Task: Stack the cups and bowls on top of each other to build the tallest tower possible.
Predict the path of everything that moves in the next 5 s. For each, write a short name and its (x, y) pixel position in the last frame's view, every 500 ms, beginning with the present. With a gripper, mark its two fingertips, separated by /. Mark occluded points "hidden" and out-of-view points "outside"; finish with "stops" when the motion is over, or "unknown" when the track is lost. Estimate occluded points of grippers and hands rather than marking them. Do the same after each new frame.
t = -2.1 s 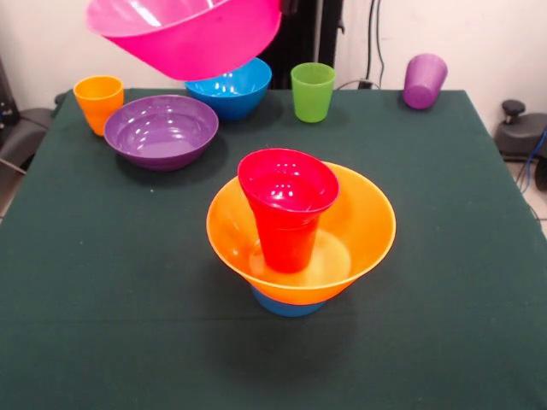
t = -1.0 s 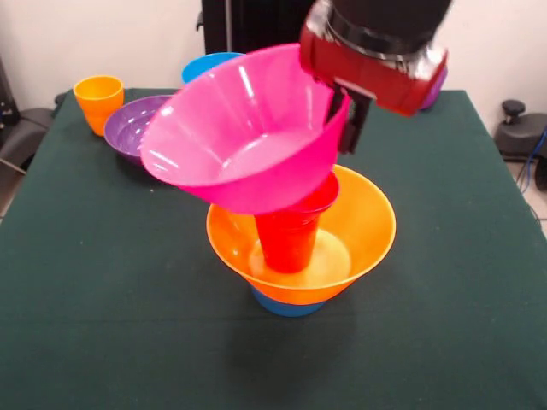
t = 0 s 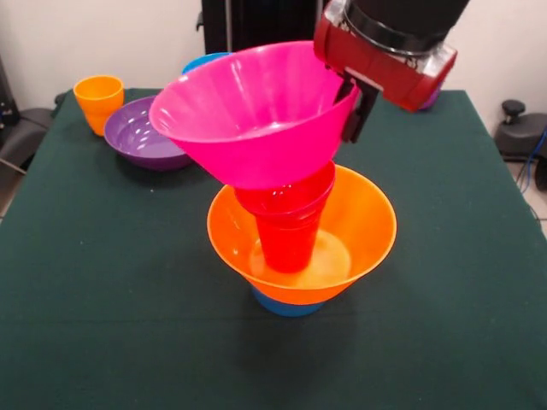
large pink bowl: (255, 114) (230, 79) (220, 105) (220, 124) (243, 143) (266, 148) (271, 134) (270, 127) stops
gripper: (338, 132)/(334, 130) (314, 104)/(310, 102) (303, 132)/(300, 130) (299, 159)/(295, 157) (331, 174)/(328, 172) (361, 172)/(357, 170) (356, 161)/(353, 159) (348, 154)/(344, 151) (341, 161)/(338, 159) (340, 158)/(336, 156) (350, 150)/(346, 148)

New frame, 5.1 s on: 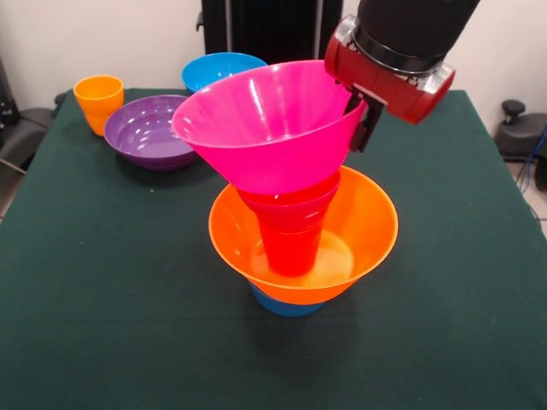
large pink bowl: (270, 126) (282, 129) (287, 136) (286, 135) (281, 135) (271, 138) (246, 137) (241, 137) (238, 139) (234, 138) (236, 129)
small red bowl: (288, 191) (288, 192) (287, 192) (287, 192) (285, 193) (280, 195) (268, 193) (268, 184) stops
red cup: (291, 234) (291, 234) (290, 234) (290, 234) (289, 235) (286, 236) (279, 232) (278, 224) (277, 224) stops
gripper: (350, 150)/(346, 148) (367, 149)/(363, 147) (369, 163)/(365, 161) (360, 168)/(357, 165) (354, 180)/(350, 177) (344, 178)/(340, 176) (325, 167)/(321, 165) (322, 166)/(319, 163) (323, 166)/(319, 164) (319, 165)/(315, 163) (317, 160)/(314, 157)

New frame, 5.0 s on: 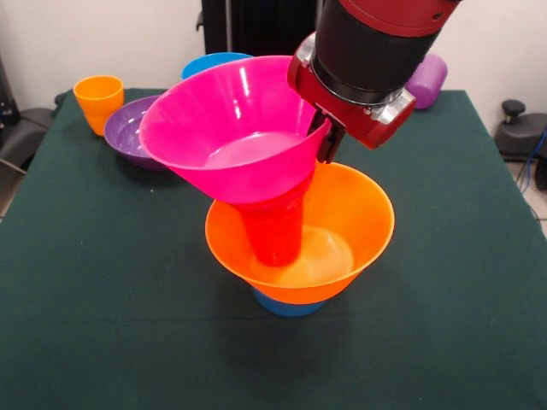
large pink bowl: (236, 129) (241, 126) (230, 127) (234, 126) (254, 127) (258, 135) (256, 136) (250, 136) (244, 137) (244, 139) (222, 143)
small red bowl: (266, 184) (268, 184) (265, 184) (269, 184) (269, 184) (268, 185) (268, 185) (262, 186) (256, 188) (254, 190) (241, 195)
red cup: (273, 224) (273, 225) (271, 226) (274, 225) (274, 226) (273, 226) (273, 226) (271, 227) (269, 228) (270, 230) (267, 234)
gripper: (317, 160)/(314, 157) (321, 158)/(318, 156) (309, 162)/(306, 159) (309, 161)/(306, 158) (335, 160)/(332, 157) (340, 168)/(336, 165) (335, 169)/(332, 166) (335, 167)/(332, 164) (352, 178)/(319, 153) (356, 174)/(322, 150) (359, 140)/(325, 115)

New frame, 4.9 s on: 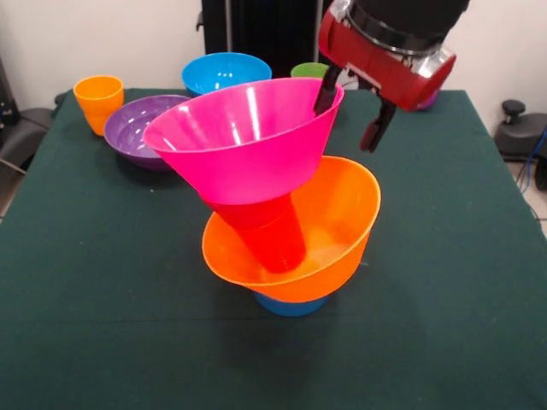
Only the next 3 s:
large pink bowl: (244, 140) (135, 154) (120, 216) (137, 243) (140, 240) stops
small red bowl: (246, 193) (222, 204) (204, 208) (215, 185) (222, 175) stops
gripper: (359, 151)/(325, 126) (355, 72)/(321, 45) (363, 32)/(328, 4) (363, 27)/outside outside outside (315, 25)/outside

